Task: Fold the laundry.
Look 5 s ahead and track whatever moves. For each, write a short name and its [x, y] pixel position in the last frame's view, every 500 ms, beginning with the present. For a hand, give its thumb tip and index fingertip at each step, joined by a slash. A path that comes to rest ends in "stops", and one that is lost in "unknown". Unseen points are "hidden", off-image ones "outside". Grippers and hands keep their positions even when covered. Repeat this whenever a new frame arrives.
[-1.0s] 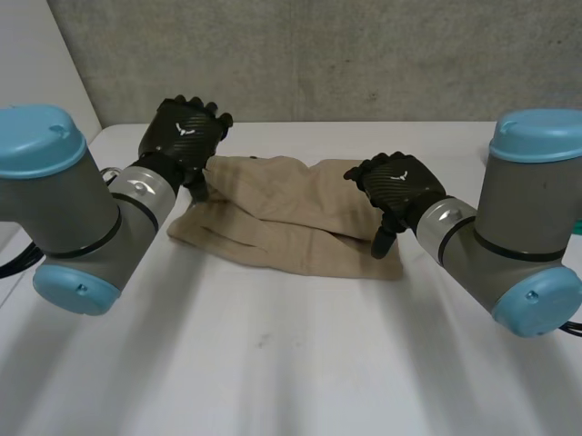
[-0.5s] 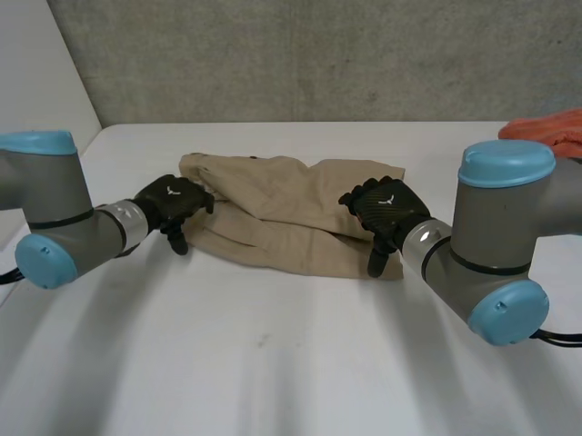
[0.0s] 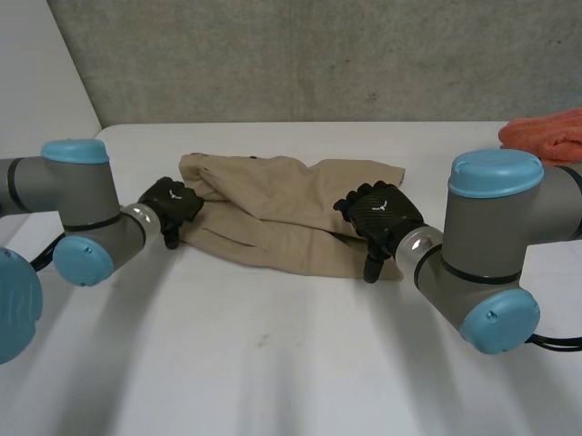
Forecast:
khaki shorts: [289, 214] [293, 211] [234, 185] [277, 243] [276, 243] [272, 240] [269, 235] [273, 236] [277, 236] stops
left robot hand: [173, 245]/[193, 218] [164, 206]/[184, 180] [237, 73]/[263, 29] [305, 216]/[345, 129] [246, 313]/[277, 233] [242, 332]/[272, 257] [249, 296]/[270, 245] [251, 283]/[270, 249] [239, 324]/[268, 268] [231, 324]/[256, 280] [231, 307]/[249, 281]
right robot hand: [370, 279]/[336, 207] [368, 282]/[334, 211] [396, 252]/[371, 178] [428, 253]/[397, 187] [421, 286]/[375, 241] [396, 238]/[374, 211] [384, 188]/[376, 173] [391, 201]/[383, 186] [399, 209]/[391, 188] [401, 218]/[393, 194] [403, 221]/[394, 197]

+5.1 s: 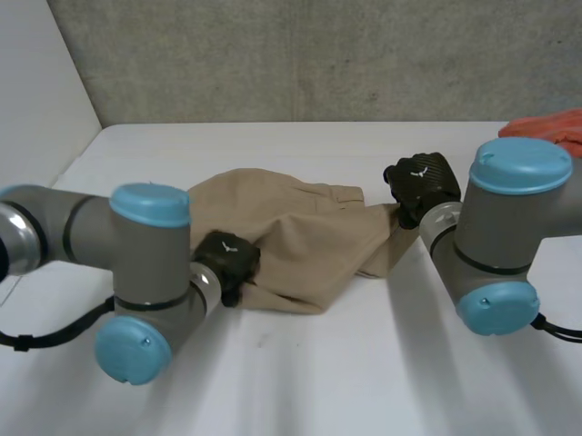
khaki shorts: [280, 234] [273, 180] [265, 125] [264, 95] [286, 161] [305, 214] [308, 217] [311, 219] [310, 226] [302, 256] [291, 252]
left robot hand: [231, 303]/[248, 281] outside outside outside outside [195, 121]/[203, 39] [199, 239]/[219, 171] [203, 328]/[230, 276] [201, 316]/[223, 289] [178, 355]/[214, 324] [182, 270]/[202, 245]
right robot hand: [404, 222]/[395, 198] outside outside outside outside [394, 135]/[395, 53] [412, 222]/[397, 162] [426, 284]/[402, 246] [438, 275]/[418, 250] [474, 344]/[434, 304] [441, 317]/[402, 249]

